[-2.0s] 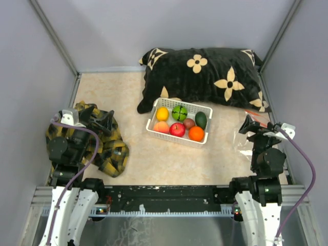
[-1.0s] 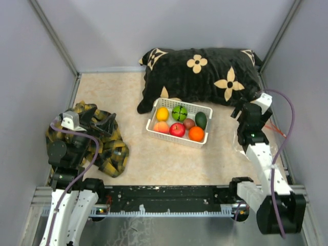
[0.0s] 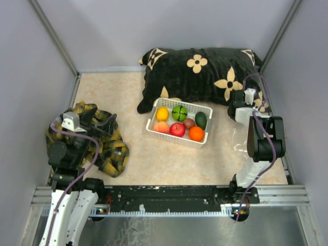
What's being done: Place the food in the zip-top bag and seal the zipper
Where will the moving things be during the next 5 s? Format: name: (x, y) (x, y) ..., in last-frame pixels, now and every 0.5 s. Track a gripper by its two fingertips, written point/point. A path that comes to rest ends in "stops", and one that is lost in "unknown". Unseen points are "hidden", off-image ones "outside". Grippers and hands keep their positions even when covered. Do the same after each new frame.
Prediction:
clear zip-top bag with orange zipper: (256, 137) (251, 135) (232, 126) (206, 116) (188, 112) (164, 115) (160, 116) (159, 116) (141, 104) (127, 113) (127, 127)
robot's left gripper: (98, 108)/(115, 113) (98, 108)/(115, 114) (104, 103)/(120, 107) (119, 108)/(130, 110) (127, 113)/(134, 111) (141, 114)/(145, 111) (145, 113)/(148, 111) (149, 116)/(150, 115) (136, 97)/(136, 97) (125, 108)/(125, 108) (132, 120)/(132, 120)
robot's right gripper: (246, 117)/(251, 119) (250, 109)/(250, 109) (233, 97)/(233, 97) (204, 98)/(205, 98) (180, 114)/(180, 113) (165, 119)/(165, 119) (161, 122)/(161, 122) (159, 124)/(159, 123) (156, 130)/(160, 121) (145, 127)/(153, 114) (132, 124)/(142, 115)

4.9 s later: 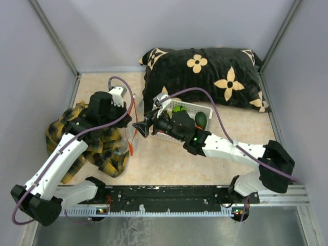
clear zip-top bag with orange zipper: (127, 127) (129, 126) (133, 123) (133, 121) (133, 116) (132, 108) (136, 113) (135, 110) (135, 110) (136, 111) (137, 117)
round brown fruit: hidden (189, 124) hidden hidden hidden (189, 124) (189, 124) hidden hidden (173, 112) (151, 115)
robot's left gripper: (131, 118)/(131, 118) (129, 118)/(129, 118) (128, 110)/(128, 110) (131, 116)/(131, 116) (131, 112)/(131, 112) (129, 102)/(129, 102) (131, 113)/(131, 113) (129, 106)/(129, 106) (129, 106)/(129, 106) (132, 108)/(132, 108) (139, 113)/(139, 113)
robot's right gripper: (133, 124)/(143, 115) (140, 124)/(151, 119) (152, 117)/(160, 115) (147, 121)/(158, 113) (167, 120)/(179, 113) (182, 122)/(194, 116) (184, 129)/(195, 121) (185, 127)/(194, 121) (185, 119)/(195, 113) (172, 116)/(181, 109) (146, 123)/(151, 112)

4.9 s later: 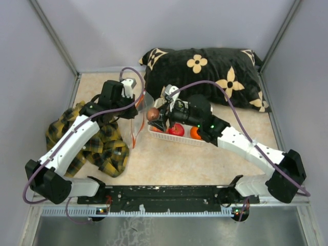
round brown fruit: (153, 114) (142, 120) (139, 123) (142, 124) (144, 123) (140, 125) (143, 122) (145, 120) (144, 119) (142, 120) (140, 124)
robot's left gripper: (138, 113)/(138, 113) (140, 114)/(140, 114) (135, 114)/(135, 114) (139, 113)/(139, 113) (142, 115)/(142, 115) (144, 116)/(144, 116) (146, 117)/(146, 117) (146, 118)/(146, 118) (140, 114)/(140, 114) (142, 115)/(142, 115) (144, 117)/(144, 117)
robot's right gripper: (149, 121)/(155, 111) (135, 129)/(138, 118) (134, 129)/(137, 118) (139, 130)/(144, 121) (141, 124)/(148, 117) (135, 131)/(139, 122) (139, 127)/(145, 118) (144, 121)/(151, 114) (142, 122)/(149, 115) (137, 127)/(143, 118) (132, 124)/(139, 109)

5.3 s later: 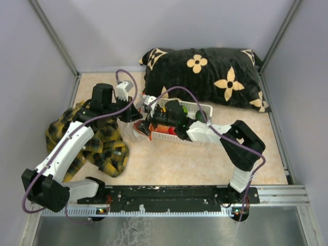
clear zip-top bag with orange zipper: (137, 122) (134, 118) (135, 118) (134, 116) (134, 113) (133, 114) (133, 118) stops
round brown fruit: (138, 126) (133, 127) (132, 127) (134, 126) (136, 123) (136, 126) (136, 133) (136, 136) stops
robot's left gripper: (142, 116)/(142, 116) (136, 113)/(136, 113) (136, 114)/(136, 114) (133, 112)/(133, 112) (119, 104)/(119, 104) (114, 105)/(114, 105) (125, 112)/(125, 112) (129, 111)/(129, 111) (128, 110)/(128, 110) stops
robot's right gripper: (135, 127)/(142, 111) (141, 124)/(150, 111) (142, 119)/(150, 113) (146, 115)/(146, 115) (149, 108)/(149, 108) (152, 108)/(152, 108) (150, 113)/(154, 111) (163, 115)/(172, 111) (169, 127)/(184, 120) (172, 133)/(186, 127) (174, 137)/(187, 131)

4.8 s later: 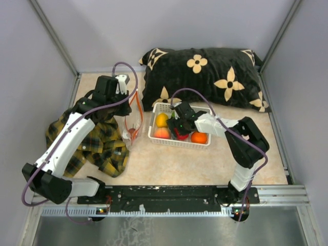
round brown fruit: (132, 134) (135, 135) (136, 135) (136, 135) (134, 131) (132, 127) (134, 128) stops
red apple: (181, 133) (182, 129) (169, 121) (152, 112) (150, 119) (148, 126) (146, 124) (143, 123) (145, 117) (149, 111) (152, 120)
robot's left gripper: (131, 110)/(131, 110) (131, 110)/(131, 110) (132, 110)/(132, 110) (135, 112)/(135, 112) (135, 113)/(135, 113) (137, 111)/(137, 111) (141, 115)/(141, 115) (143, 114)/(143, 114) (146, 118)/(146, 118) (142, 118)/(142, 118) (141, 117)/(141, 117)
robot's right gripper: (173, 137)/(186, 131) (174, 133)/(187, 128) (168, 123)/(181, 115) (143, 123)/(151, 108) (132, 129)/(136, 112) (140, 136)/(146, 122) (137, 132)/(141, 118) (134, 135)/(137, 121) (141, 120)/(148, 113) (143, 115)/(149, 110) (145, 128)/(149, 118)

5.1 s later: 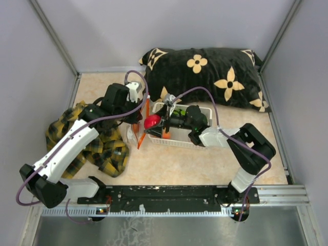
clear zip-top bag with orange zipper: (138, 123) (137, 123) (136, 123) (137, 121) (138, 119) (137, 119) (136, 117) stops
round brown fruit: (135, 127) (134, 130) (133, 131) (137, 131) (139, 132) (139, 133) (139, 131) stops
red apple: (152, 122) (149, 126) (150, 128) (161, 126) (175, 127) (186, 132) stops
robot's left gripper: (142, 118)/(142, 118) (143, 116)/(143, 116) (141, 116)/(141, 116) (141, 113)/(141, 113) (136, 113)/(136, 113) (133, 111)/(133, 111) (132, 110)/(132, 110) (133, 111)/(133, 111) (134, 109)/(134, 109) stops
robot's right gripper: (144, 130)/(148, 119) (140, 139)/(141, 123) (142, 138)/(144, 122) (146, 136)/(149, 121) (168, 131)/(179, 124) (177, 134)/(189, 130) (178, 133)/(193, 129) (162, 115)/(178, 109) (142, 117)/(155, 110) (138, 117)/(150, 111) (139, 114)/(148, 110)

